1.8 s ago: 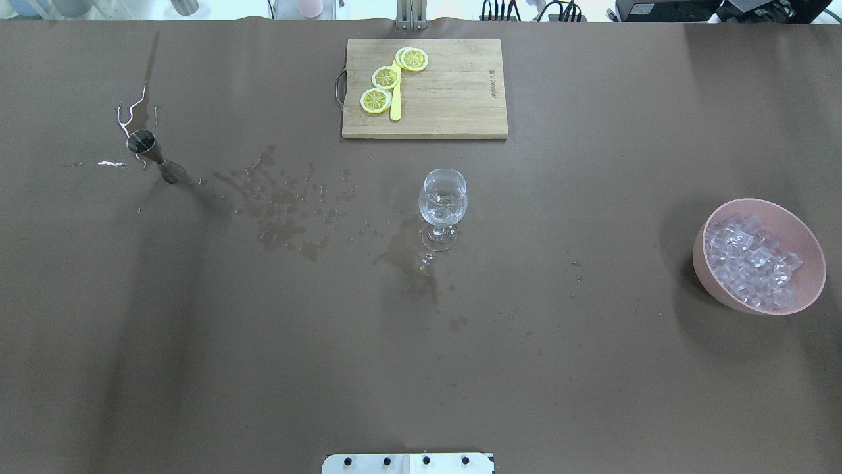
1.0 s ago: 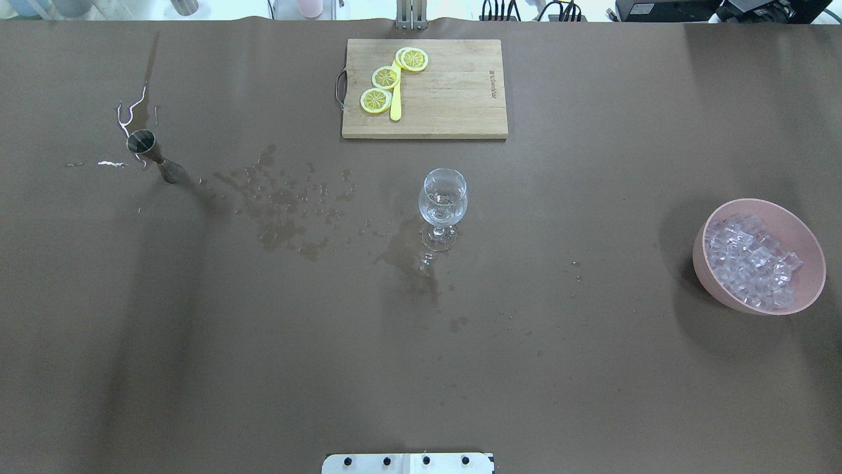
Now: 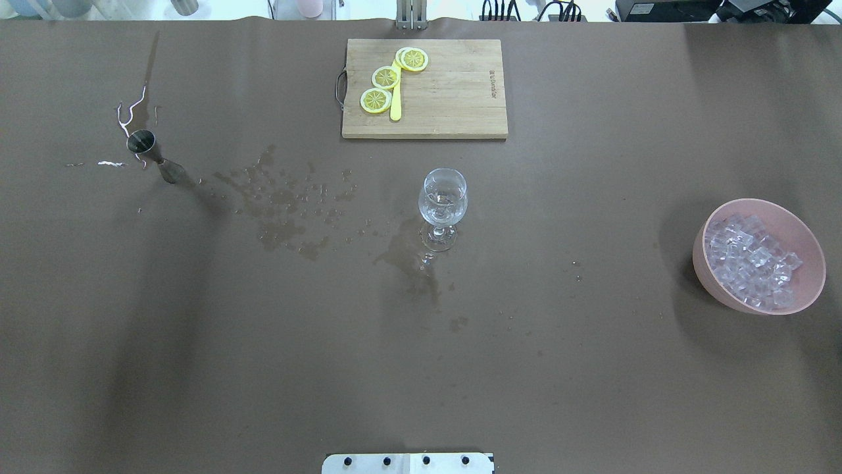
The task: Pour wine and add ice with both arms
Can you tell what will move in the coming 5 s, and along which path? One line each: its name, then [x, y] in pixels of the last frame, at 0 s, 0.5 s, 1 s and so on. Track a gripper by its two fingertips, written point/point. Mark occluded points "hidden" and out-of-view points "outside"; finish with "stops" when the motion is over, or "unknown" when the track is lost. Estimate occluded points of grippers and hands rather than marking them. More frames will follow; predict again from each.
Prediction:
robot's left gripper: outside outside outside outside [52, 167]/[108, 160] [104, 179]/[159, 173] [125, 179]/[176, 170] [141, 175]/[191, 166] [139, 173]/[189, 164] [133, 169]/[182, 161] [138, 161]/[186, 151]

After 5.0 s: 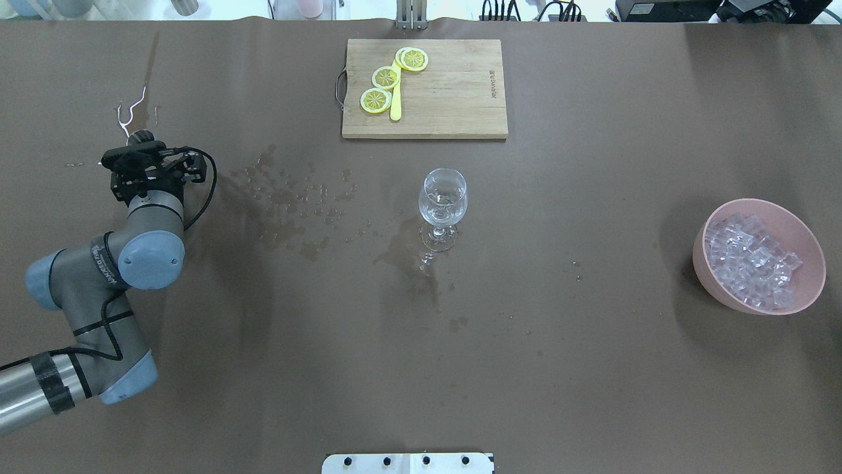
steel jigger: [155, 157] [157, 155] [158, 152] [159, 124] [187, 109] [261, 129] [332, 159] [376, 183] [395, 187] [415, 191] [435, 194]
robot's left gripper: [138, 161]/[186, 151] [139, 157]/[180, 149] [155, 150]/[167, 148] [158, 121]/[170, 118] [190, 98]/[204, 96] [273, 132]/[287, 131] [334, 177]/[348, 176] [377, 197]/[392, 198] [412, 205]/[426, 207] [415, 212]/[429, 216] [418, 216]/[432, 221]

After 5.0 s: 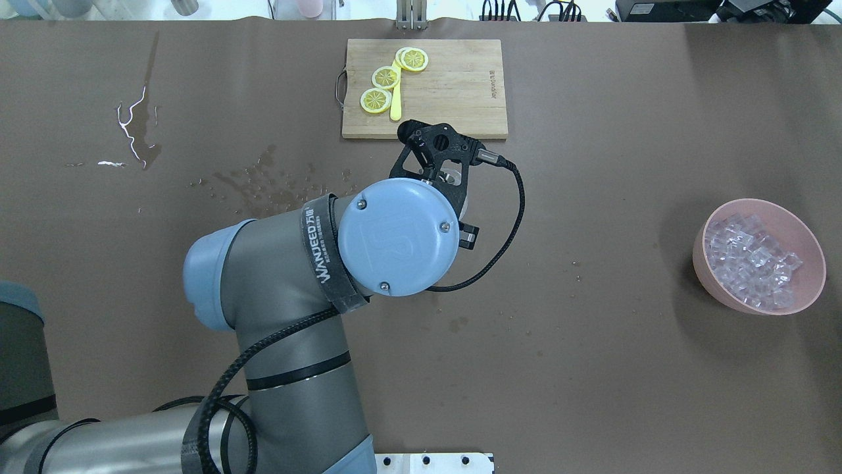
steel jigger: [435, 194] [431, 213] [423, 217] [420, 216] hidden [409, 208] [401, 202] [399, 201] [365, 180] [320, 153] [268, 134]
robot's left gripper: [418, 216]/[432, 221] [419, 209]/[433, 214] [416, 210]/[429, 216] [406, 215]/[418, 221] [401, 213]/[413, 221] [396, 205]/[407, 215] [382, 196]/[392, 207] [379, 196]/[390, 207] [383, 172]/[395, 181] [317, 150]/[331, 154] [269, 119]/[284, 120]

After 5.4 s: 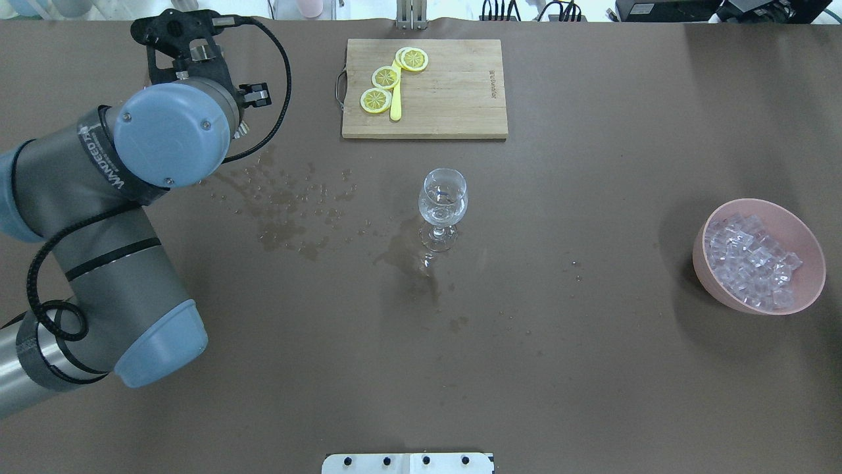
steel jigger: [229, 115] [221, 140] [213, 166] [207, 181] [208, 186] [212, 190] stops
robot's left gripper: [215, 97]/[230, 95] [199, 128]/[212, 124] [209, 173]/[220, 169] [205, 177]/[215, 172] [203, 180]/[216, 176] [199, 183]/[221, 174] [185, 184]/[231, 170] [162, 185]/[218, 173] [127, 153]/[190, 147] [64, 98]/[131, 104] [24, 65]/[91, 75]
robot's right gripper: outside outside outside outside outside outside outside outside outside [820, 171]/outside [783, 224]/[828, 205]

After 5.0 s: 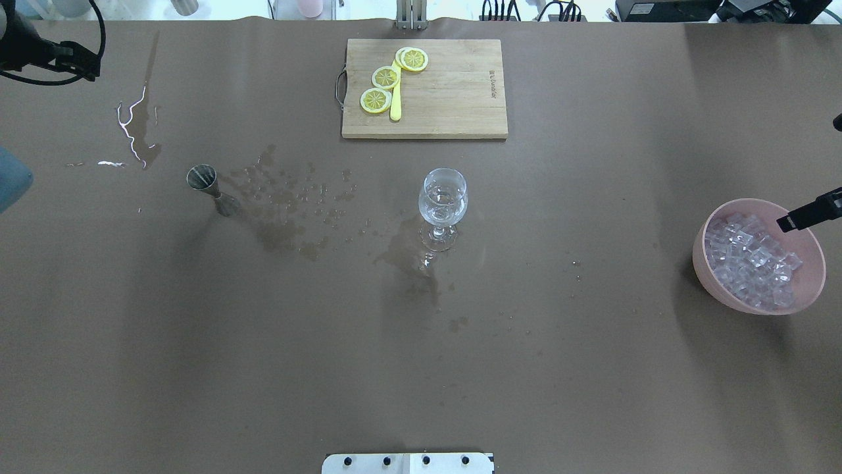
clear ice cube: [749, 269] [749, 269] [749, 269] [749, 269] [749, 269] [750, 260] [708, 222] [649, 174] [564, 157] [477, 174] [452, 186]
robot's left gripper: [24, 65]/[91, 75] [23, 80]/[89, 88] [27, 92]/[92, 99] [29, 90]/[94, 97] [29, 88]/[94, 95] [29, 87]/[95, 94] [3, 76]/[71, 83] outside/[3, 73] outside outside outside
robot's right gripper: [783, 225]/[827, 206] [760, 255]/[802, 231] [744, 266]/[783, 240] [740, 270]/[772, 248] [745, 271]/[769, 254] [749, 263]/[760, 255] [743, 227]/[755, 221] [669, 165]/[682, 165] [547, 144]/[562, 150] [462, 171]/[477, 177] [442, 182]/[457, 188]

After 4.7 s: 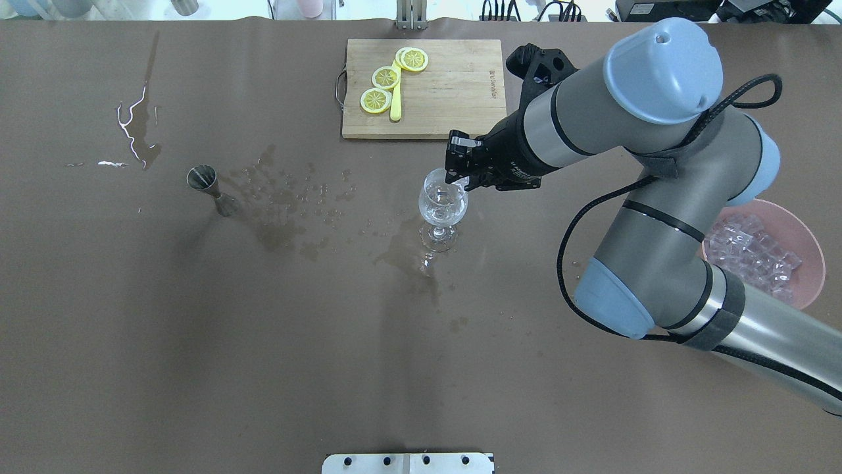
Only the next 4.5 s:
clear ice cube: [458, 183] [448, 187] [446, 186] [444, 202] stops
robot's right gripper: [448, 179]/[464, 184] [438, 182]/[454, 187] [436, 181]/[452, 187] [432, 167]/[477, 182] [540, 149]/[600, 153] [702, 159]/[760, 149] [841, 169]/outside outside outside outside

